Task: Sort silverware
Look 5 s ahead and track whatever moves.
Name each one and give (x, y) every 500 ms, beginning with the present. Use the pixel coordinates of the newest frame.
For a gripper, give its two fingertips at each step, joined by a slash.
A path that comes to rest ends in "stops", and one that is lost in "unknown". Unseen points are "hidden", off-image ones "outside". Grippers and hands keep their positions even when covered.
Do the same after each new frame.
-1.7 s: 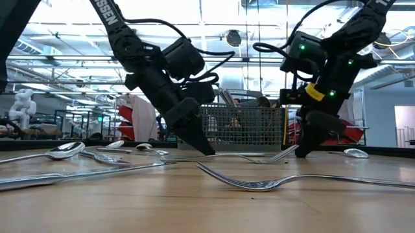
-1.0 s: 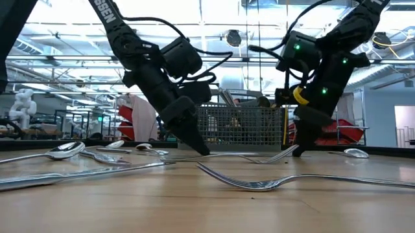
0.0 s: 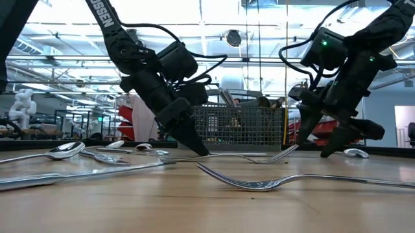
silver table knife: (259, 155) (259, 155) (259, 155) (259, 155) (255, 153) (244, 149) (233, 145) (222, 136) (224, 137) (222, 137) (219, 135)
robot's left gripper: (197, 165)/(197, 165) (197, 165)/(197, 165) (200, 169)/(200, 169) (200, 169)/(200, 169) (206, 154)/(206, 153) (216, 133)/(216, 132) (210, 117)/(210, 114) (212, 125)/(212, 123) (212, 128)/(213, 126) (212, 126)/(214, 116) (210, 136)/(214, 124)
robot's right gripper: (304, 150)/(327, 161) (304, 151)/(328, 162) (297, 152)/(318, 163) (310, 159)/(311, 160) (309, 157)/(309, 157) (293, 146)/(293, 146) (282, 136)/(282, 136) (268, 119)/(268, 119) (270, 121)/(270, 121) (269, 120)/(269, 120) (265, 115)/(265, 115)

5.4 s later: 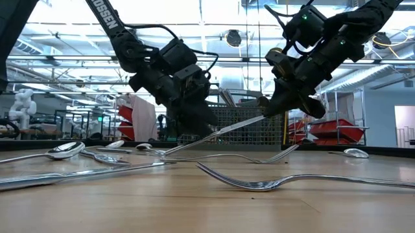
silver table knife: (216, 134) (214, 133) (214, 122) (219, 81) (227, 50) (236, 65) (246, 77) (248, 89) (249, 93) (248, 105) (247, 118)
robot's left gripper: (214, 134)/(218, 122) (217, 141)/(217, 140) (230, 126)/(231, 124) (235, 76)/(235, 75) (233, 45)/(234, 44) (241, 59)/(242, 58) (251, 69)/(252, 69) (251, 76)/(253, 76) (254, 79)/(256, 79) (255, 77)/(262, 76) outside
robot's right gripper: (264, 114)/(264, 114) (262, 112)/(262, 112) (262, 98)/(262, 98) (289, 55)/(289, 55) (285, 63)/(285, 63) (288, 57)/(288, 57) (288, 55)/(288, 55) (289, 49)/(289, 49) (294, 41)/(294, 41) (295, 40)/(295, 40) (325, 91)/(326, 91)

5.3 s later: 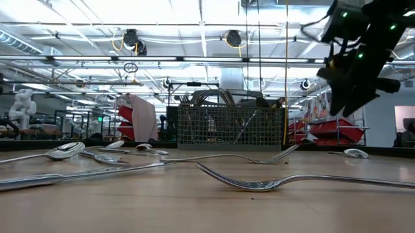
silver spoon: (349, 153) (348, 153) (344, 153) (338, 152) (327, 125) (310, 71) (303, 55) (301, 63) (299, 71) (295, 87) (284, 92)
robot's left gripper: outside outside (152, 17)/(154, 12) (152, 20)/(154, 14) (151, 22)/(152, 18) (148, 26)/(150, 22) stops
robot's right gripper: (332, 115)/(343, 116) (321, 142)/(339, 141) (323, 161)/(344, 160) (334, 163)/(338, 163) (317, 134)/(317, 134) (307, 63)/(307, 63) (290, 74)/(290, 74) (286, 78)/(286, 78) (297, 79)/(297, 79) (304, 84)/(304, 84) (290, 84)/(290, 84)

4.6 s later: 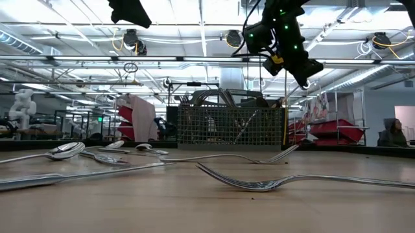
silver spoon: (295, 89) (282, 92) (276, 109) (273, 115) stops
robot's left gripper: (148, 26)/(150, 23) (148, 26)/(151, 23) (148, 26)/(150, 23) (149, 26)/(151, 22) (149, 25)/(151, 22) (159, 11)/(160, 6) (163, 19)/(165, 14) (164, 22)/(166, 17) (164, 23)/(165, 17) (164, 22)/(165, 17) (166, 27)/(167, 23)
robot's right gripper: (303, 84)/(303, 84) (289, 85)/(289, 85) (282, 99)/(282, 99) (283, 101)/(275, 97) (273, 64)/(275, 59) (337, 59)/(344, 64) outside/(405, 101) outside outside outside outside

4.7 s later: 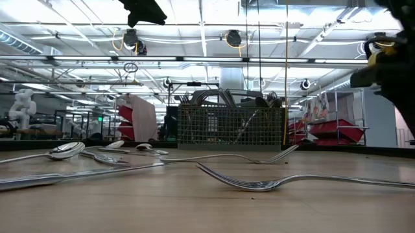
silver fork: hidden hidden hidden (357, 134) (254, 65) (205, 66) (198, 85) (191, 103) (187, 115) stops
robot's left gripper: (164, 23)/(165, 18) (168, 32)/(169, 27) (168, 33)/(170, 29) (168, 33)/(169, 29) (166, 8)/(167, 3) outside outside outside outside (147, 45)/(150, 41) (113, 120)/(119, 118)
robot's right gripper: outside outside outside (345, 131)/(346, 131) (240, 45)/(240, 45) (198, 61)/(198, 61) (182, 78)/(182, 78) (184, 86)/(184, 86) (186, 93)/(191, 94) (206, 23)/(212, 25) outside

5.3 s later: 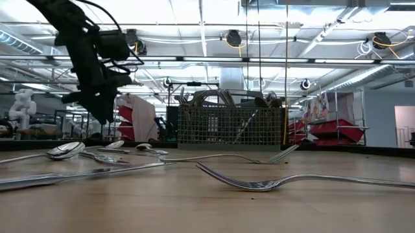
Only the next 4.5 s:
silver spoon: (102, 146) (103, 146) (104, 146) (143, 110) (192, 64) (237, 33) (268, 60) (266, 82) (265, 101) (266, 116)
robot's left gripper: (105, 123)/(112, 121) (94, 140)/(101, 139) (91, 155)/(92, 155) (162, 70)/(163, 70) (188, 4)/(188, 3) (243, 26)/(244, 25) (269, 56)/(270, 56) (267, 69)/(268, 69) (268, 89)/(269, 89) (272, 88)/(278, 86)

